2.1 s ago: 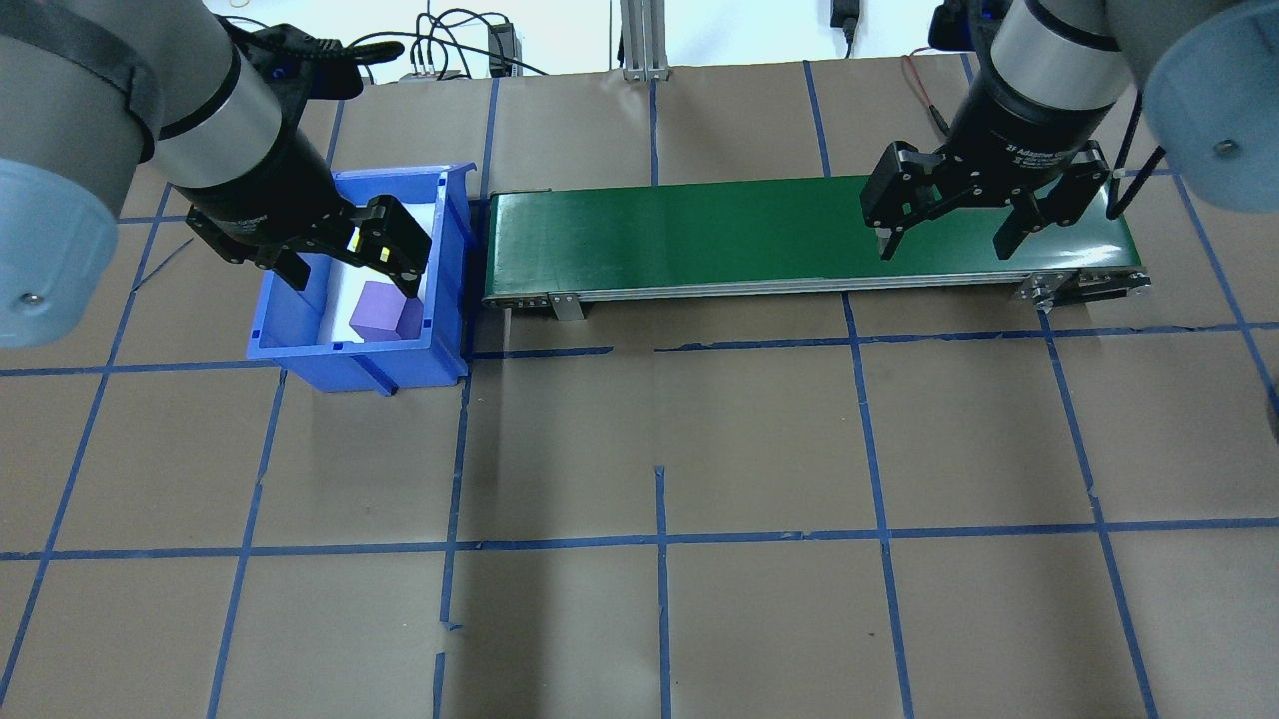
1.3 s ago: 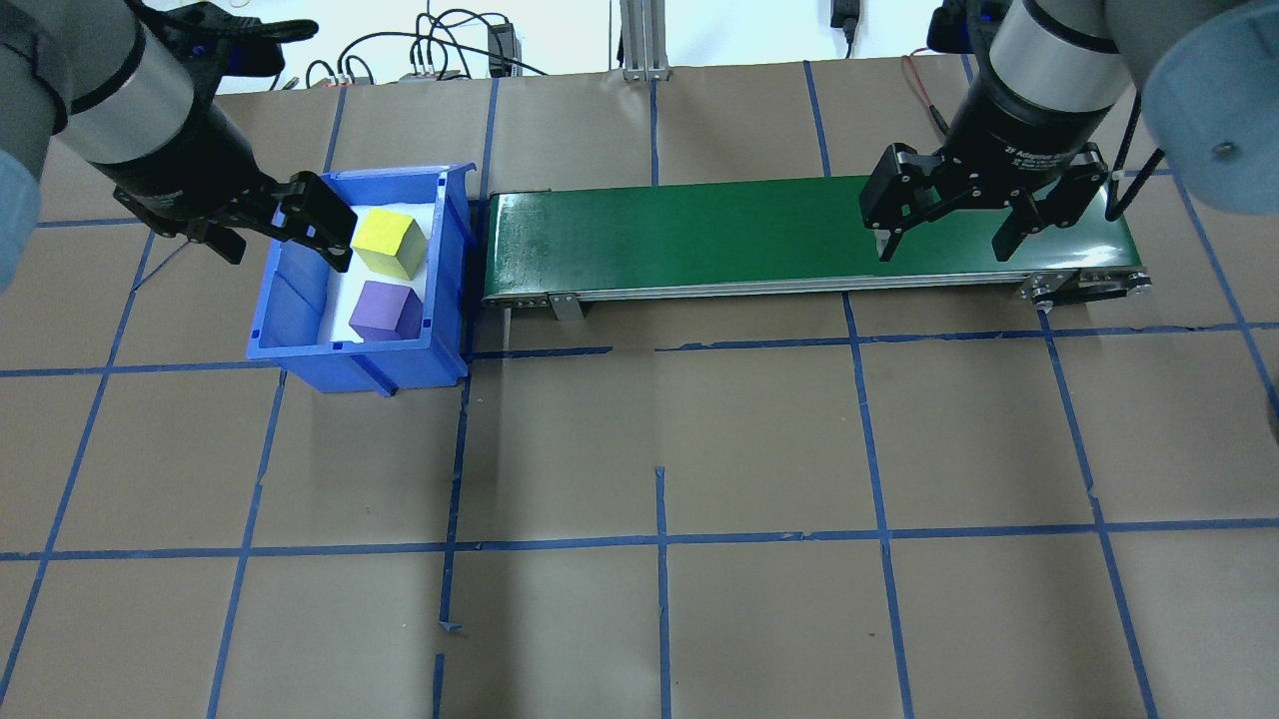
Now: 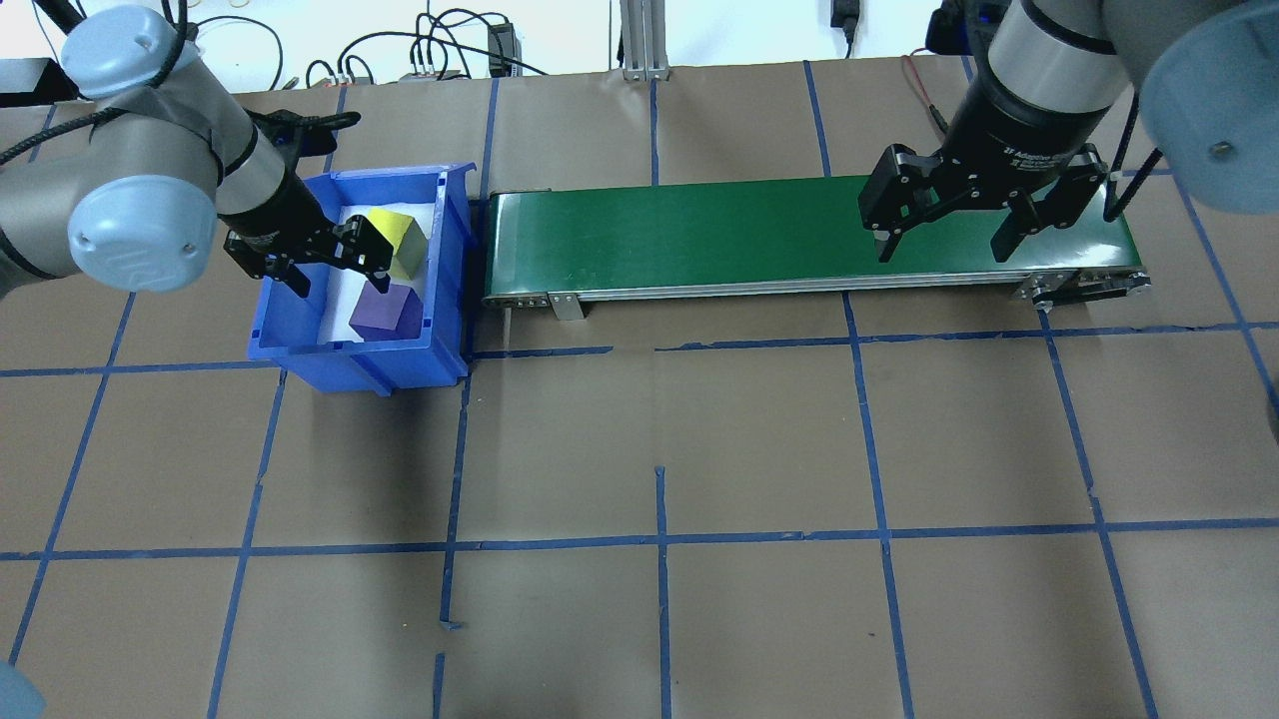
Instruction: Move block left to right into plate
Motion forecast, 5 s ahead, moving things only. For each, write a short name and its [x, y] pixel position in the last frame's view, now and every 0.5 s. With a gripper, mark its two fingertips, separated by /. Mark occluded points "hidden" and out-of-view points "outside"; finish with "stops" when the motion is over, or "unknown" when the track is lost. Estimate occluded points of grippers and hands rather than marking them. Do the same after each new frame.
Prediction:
purple block: [386, 314] [386, 314] [386, 314] [390, 315] [389, 313] [379, 305] [351, 250] [453, 217] [535, 220] [568, 232] [593, 234]
left gripper: [302, 294]/[382, 290] [328, 325]/[405, 321] [344, 337]/[416, 333] [336, 313]/[412, 313] [340, 297]/[413, 296] [347, 290]/[401, 296] [317, 226]/[375, 237] [421, 191]/[479, 203] [503, 196]/[557, 208] [522, 204]/[576, 215] [448, 175]/[520, 189]

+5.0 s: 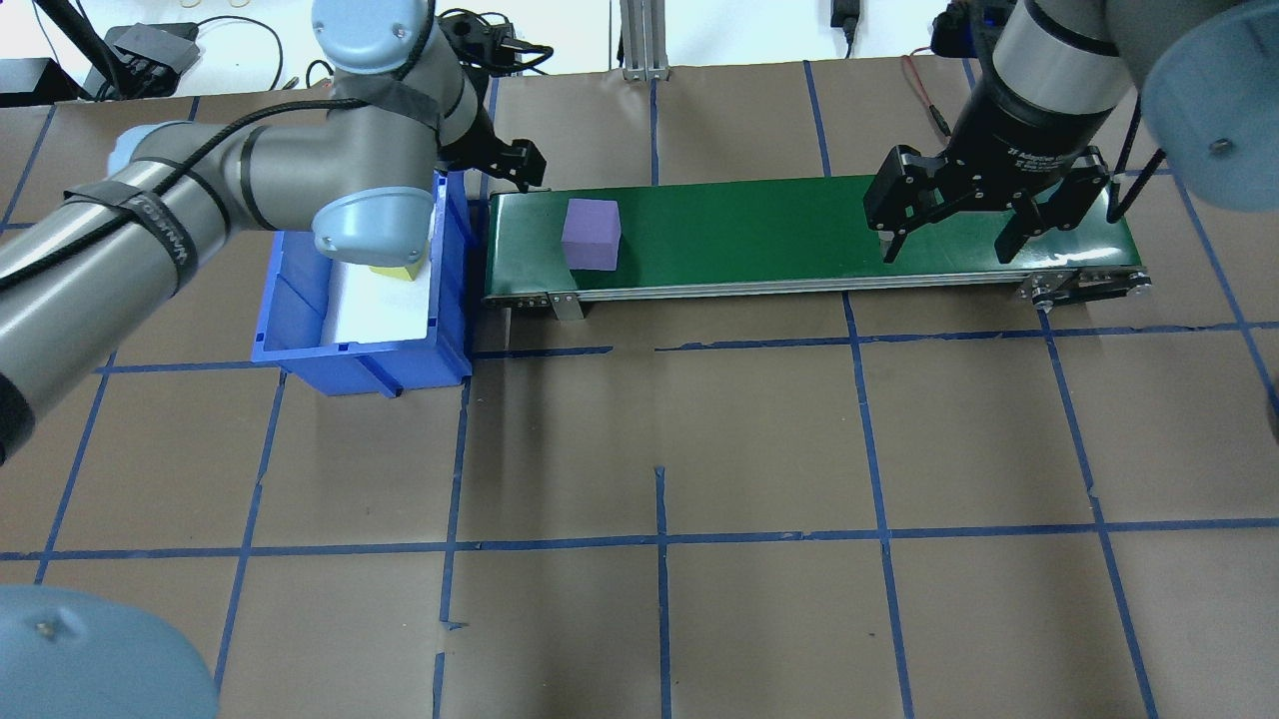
purple block: [592, 234] [618, 232] [638, 232] [662, 230] [692, 229] [725, 227] [758, 225] [787, 224] [814, 224] [839, 222] [870, 221]
yellow block: [392, 246] [392, 246] [392, 246] [392, 246] [392, 246] [391, 241] [390, 201] [416, 152] [520, 203] [529, 240] [549, 255]
left gripper: [456, 176]/[528, 190] [331, 167]/[399, 183] [323, 193]/[386, 208] [329, 210]/[395, 223] [338, 222]/[408, 233] [355, 233]/[422, 243] [355, 193]/[412, 211] [378, 145]/[438, 166] [486, 193]/[542, 211] [493, 217]/[555, 237] [466, 201]/[543, 220]
right gripper: [887, 260]/[1003, 260] [933, 247]/[1047, 253] [980, 235]/[1085, 249] [997, 221]/[1088, 236] [972, 203]/[1049, 221] [936, 193]/[999, 221] [911, 198]/[970, 227] [901, 199]/[956, 229] stops

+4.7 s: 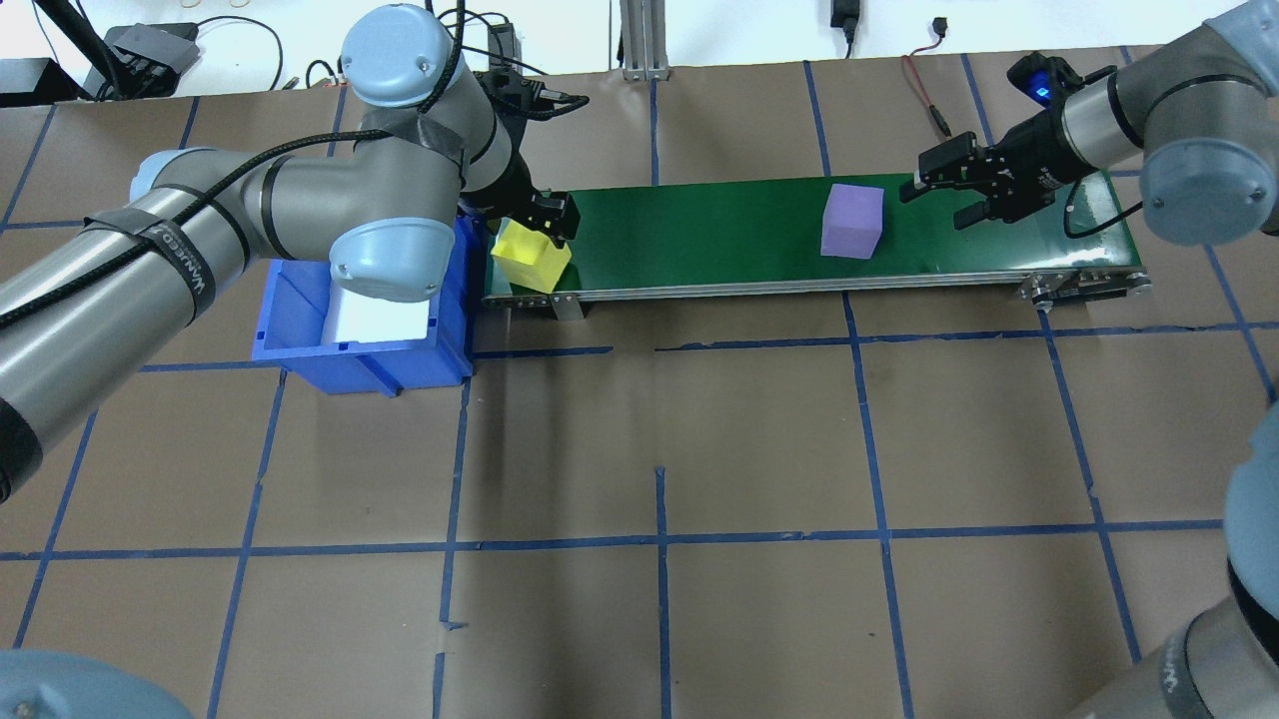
purple block: [853, 222] [880, 220] [906, 220] [929, 219] [945, 218] [1041, 216] [1162, 245] hidden hidden hidden hidden
yellow block: [532, 256] [560, 254] [589, 253] [616, 251] [635, 249] [670, 248] [692, 246] [727, 244] [754, 244] [780, 243] [809, 241]
left gripper: [494, 226]/[562, 246] [450, 187]/[532, 205] [344, 211]/[440, 224] [246, 241]/[355, 249] [238, 248]/[350, 258] [244, 258]/[355, 268] [244, 261]/[354, 271] stops
right gripper: [901, 198]/[957, 226] [901, 196]/[957, 226] [898, 200]/[956, 228] [897, 203]/[957, 229] [909, 202]/[973, 221] [1005, 204]/[1067, 211] [1120, 233]/[1193, 237] outside outside outside [1190, 289]/[1234, 319]

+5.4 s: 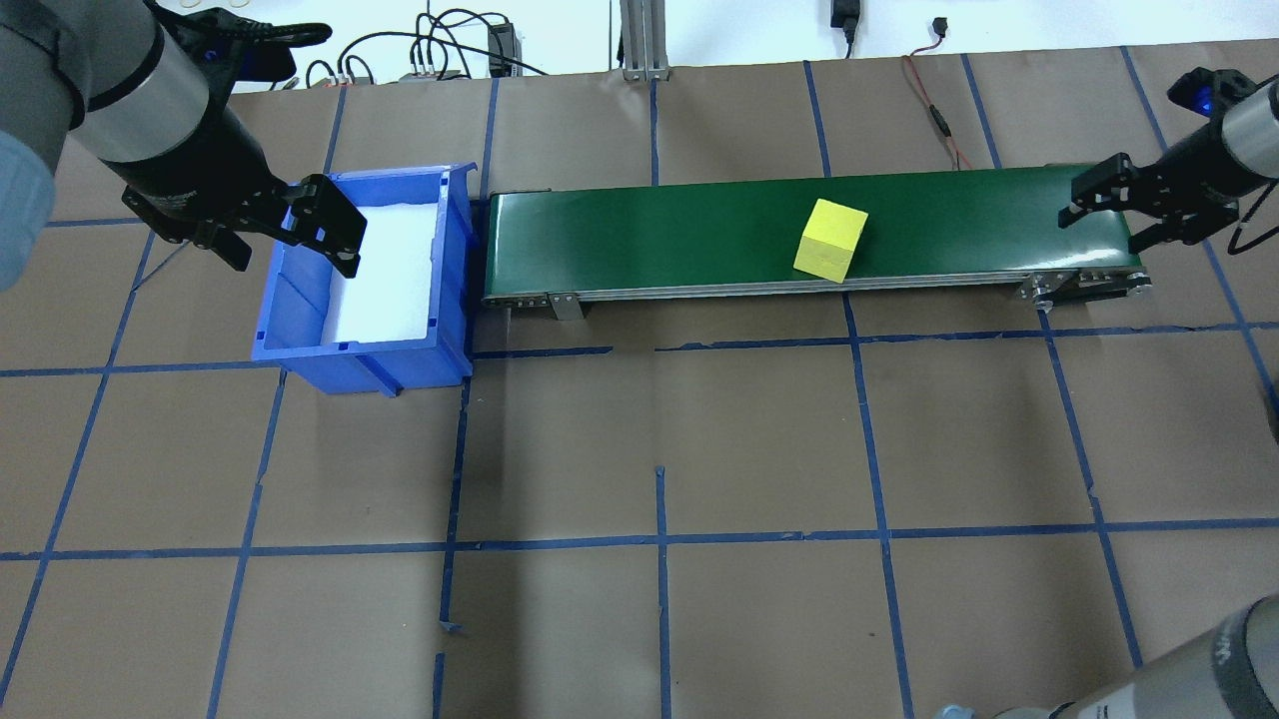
yellow block: [831, 240] [856, 238] [880, 238] [908, 236] [936, 236] [987, 235] [1053, 238] [1235, 342] hidden hidden hidden
right gripper: [1059, 224]/[1131, 250] [980, 180]/[1045, 225] [942, 168]/[1006, 216] [919, 175]/[982, 221] [909, 195]/[974, 238] [953, 212]/[1020, 238] [1021, 230]/[1089, 236] [1199, 337]/[1275, 340] outside outside outside

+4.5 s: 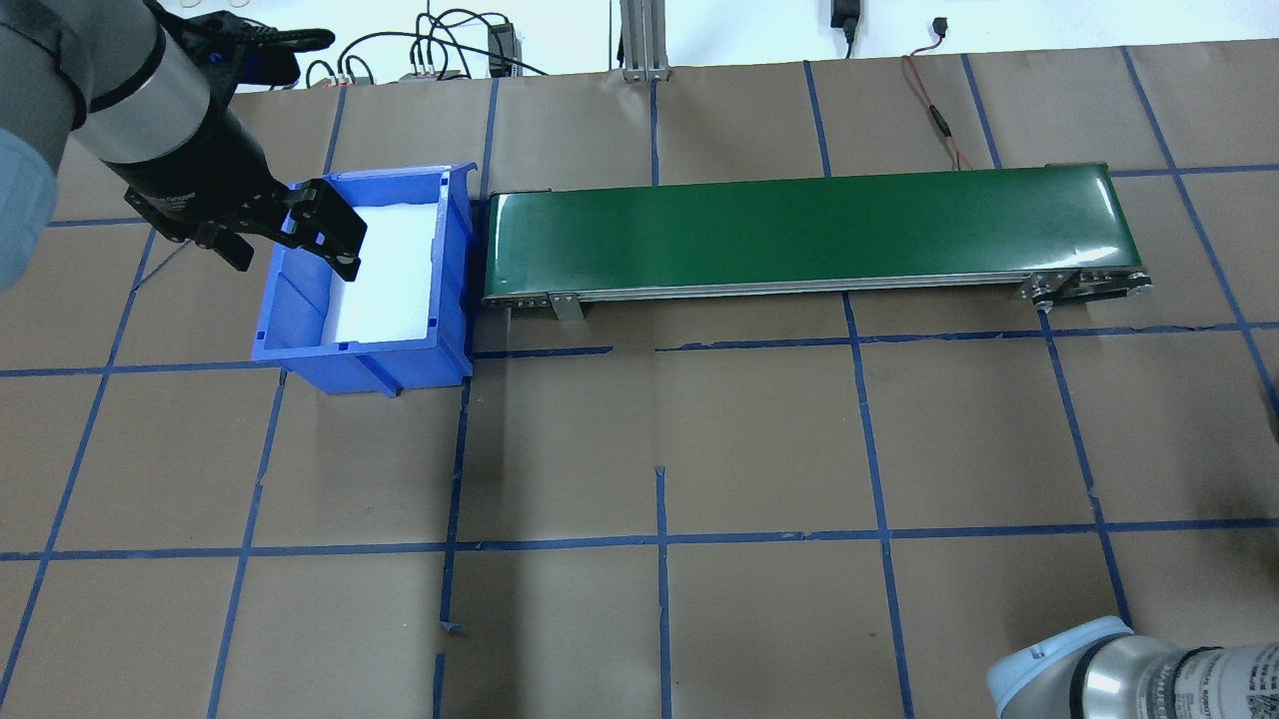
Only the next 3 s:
right gripper: outside outside outside [979, 280]/[1069, 276] [925, 249]/[1023, 245] [889, 227]/[1001, 220] [881, 244]/[993, 238]

